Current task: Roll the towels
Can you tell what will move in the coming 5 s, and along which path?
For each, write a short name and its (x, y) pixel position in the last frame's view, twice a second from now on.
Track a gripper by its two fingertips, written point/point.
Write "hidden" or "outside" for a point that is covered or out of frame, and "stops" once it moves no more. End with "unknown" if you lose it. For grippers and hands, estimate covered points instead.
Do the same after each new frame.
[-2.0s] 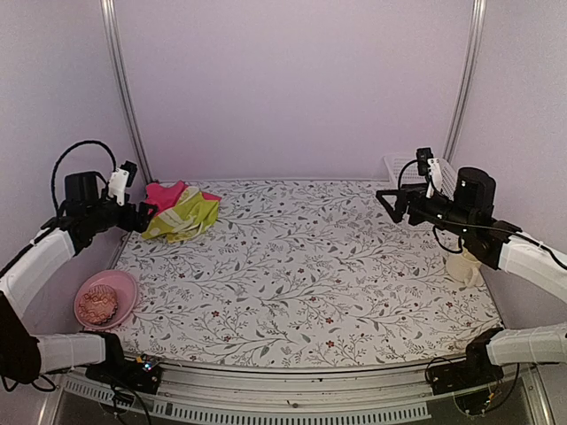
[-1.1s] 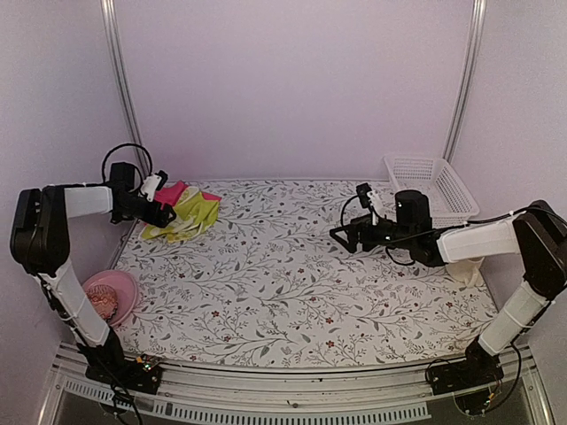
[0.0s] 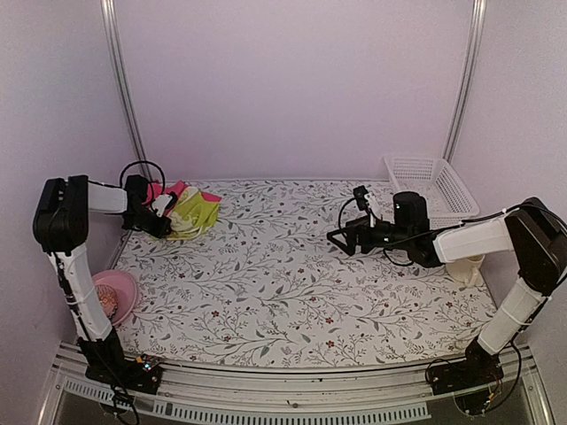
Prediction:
green patterned towel: (190, 215) (211, 234) (222, 254) (228, 263) (229, 263) (247, 261) (266, 271) (278, 269) stops
robot's left gripper: (169, 231)/(170, 231) (197, 224)/(197, 225) (213, 248)/(213, 248) (215, 254)/(216, 254) (215, 253)/(216, 255) (194, 211)/(203, 235) (228, 222)/(233, 255) (267, 228)/(274, 261) (289, 246)/(298, 270) (279, 258)/(282, 264) (253, 232)/(263, 249)
robot's right gripper: (328, 236)/(346, 226) (309, 257)/(324, 238) (267, 274)/(286, 244) (214, 273)/(233, 248) (231, 265)/(231, 265) (258, 222)/(258, 222) (266, 231)/(266, 231) (298, 229)/(299, 229) (309, 238)/(309, 238) (311, 243)/(312, 243) (302, 247)/(302, 247)

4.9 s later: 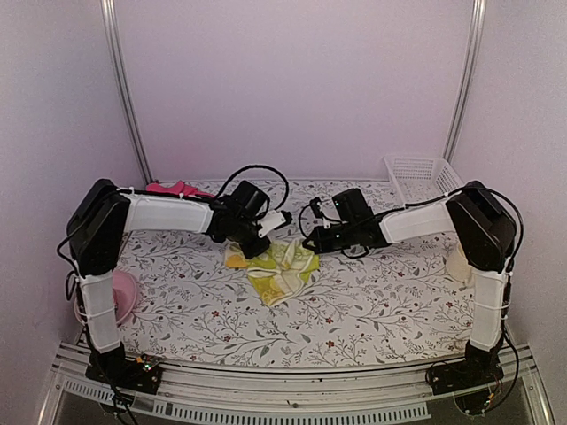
green patterned towel: (278, 268) (278, 270) (279, 271) (279, 271) (279, 271) (279, 271) (278, 270) (267, 258) (252, 249) (249, 248) (247, 245)
robot's left gripper: (260, 239)/(266, 248) (258, 212)/(272, 241) (284, 244)/(291, 269) (285, 258)/(292, 275) (289, 261)/(294, 275) (291, 263)/(295, 271) (290, 263)/(290, 263) (248, 188)/(248, 188) (212, 189)/(212, 189) (213, 189)/(213, 189) (213, 184)/(213, 184)
robot's right gripper: (305, 244)/(305, 244) (301, 250)/(301, 250) (309, 246)/(309, 246) (311, 249)/(311, 249) (311, 251)/(311, 251) (311, 251)/(311, 251) (310, 251)/(312, 251) (291, 253)/(310, 250) (270, 256)/(297, 247) (259, 271)/(285, 254) (263, 265)/(288, 249)

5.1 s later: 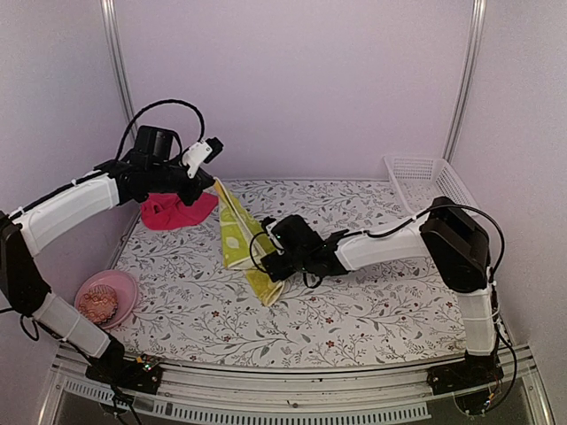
green patterned towel: (246, 244) (232, 227) (229, 221) (244, 218) (270, 254) (274, 274) stops
robot's left gripper: (212, 181)/(212, 181) (192, 156)/(192, 156) (183, 145)/(183, 145) (175, 139)/(176, 139) (179, 190)/(179, 190) (197, 239)/(197, 239) (196, 238)/(196, 238) (196, 233)/(196, 233) (192, 235)/(192, 235) (196, 237)/(196, 237) (196, 237)/(196, 237)
robot's right gripper: (266, 264)/(290, 249) (289, 258)/(300, 253) (295, 250)/(302, 248) (313, 220)/(313, 220) (334, 214)/(335, 214) (337, 239)/(338, 239) (328, 246)/(341, 232) (341, 241)/(357, 228) (342, 239)/(357, 231) (339, 242)/(353, 239) (336, 242)/(345, 241)

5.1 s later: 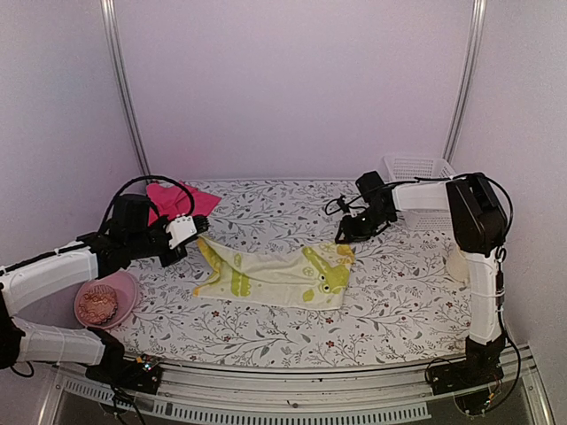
green patterned towel: (277, 275) (277, 275) (275, 245) (288, 231) (296, 259) (291, 242) (285, 226) (290, 239) (296, 250) (290, 242) (286, 244)
robot's left gripper: (196, 237)/(196, 237) (196, 236)/(196, 236) (189, 197)/(189, 197) (173, 200)/(173, 200) (209, 237)/(209, 237) (210, 215)/(210, 215) (194, 188)/(194, 188) (174, 199)/(174, 199) (205, 219)/(205, 219) (208, 208)/(208, 208) (200, 217)/(200, 217)
robot's right gripper: (336, 242)/(344, 241) (341, 241)/(341, 241) (365, 194)/(365, 194) (386, 174)/(387, 174) (378, 207)/(378, 207) (364, 193)/(364, 193) (369, 191)/(369, 191) (386, 198)/(387, 198) (377, 203)/(377, 203) (357, 199)/(357, 199) (361, 218)/(362, 217)

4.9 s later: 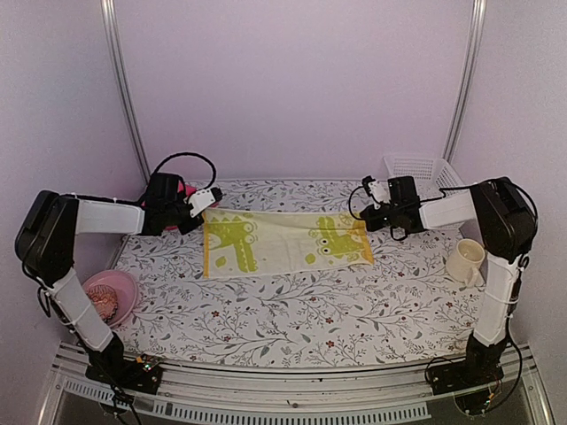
green patterned towel: (285, 243) (287, 248) (288, 253) stops
robot's left gripper: (200, 210)/(201, 210) (200, 229)/(200, 229) (199, 244)/(199, 244) (200, 255)/(200, 255) (204, 268)/(204, 268) (202, 273)/(202, 274) (199, 263)/(200, 283) (203, 236)/(209, 263) (203, 229)/(211, 247) (207, 239)/(213, 252) (204, 236)/(212, 256)
robot's right gripper: (361, 214)/(361, 214) (364, 220)/(364, 220) (369, 230)/(369, 230) (366, 240)/(366, 240) (368, 246)/(369, 246) (369, 246)/(369, 245) (366, 251)/(371, 249) (368, 248)/(379, 246) (364, 240)/(369, 240) (356, 237)/(358, 237) (358, 234)/(362, 234)

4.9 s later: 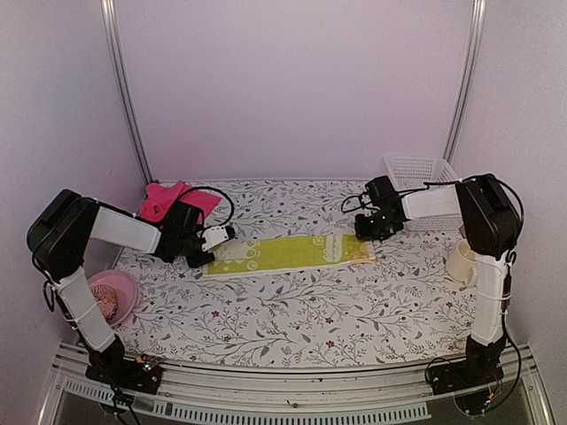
green patterned towel: (290, 254) (291, 254) (291, 254) (291, 254) (291, 254) (291, 254) (294, 254) (308, 251) (323, 249) (319, 248) (302, 248)
robot's left gripper: (205, 238)/(212, 256) (209, 215)/(218, 238) (221, 240)/(226, 256) (219, 250)/(224, 269) (198, 212)/(210, 243) (179, 222)/(193, 255) (177, 222)/(192, 255) stops
robot's right gripper: (359, 234)/(362, 234) (366, 223)/(370, 223) (370, 250)/(371, 250) (373, 254)/(376, 254) (375, 238)/(393, 240) (370, 252)/(387, 255) (364, 247)/(377, 249) (369, 247)/(370, 247) (395, 233)/(396, 234) (365, 220)/(366, 220) (309, 216)/(310, 216)

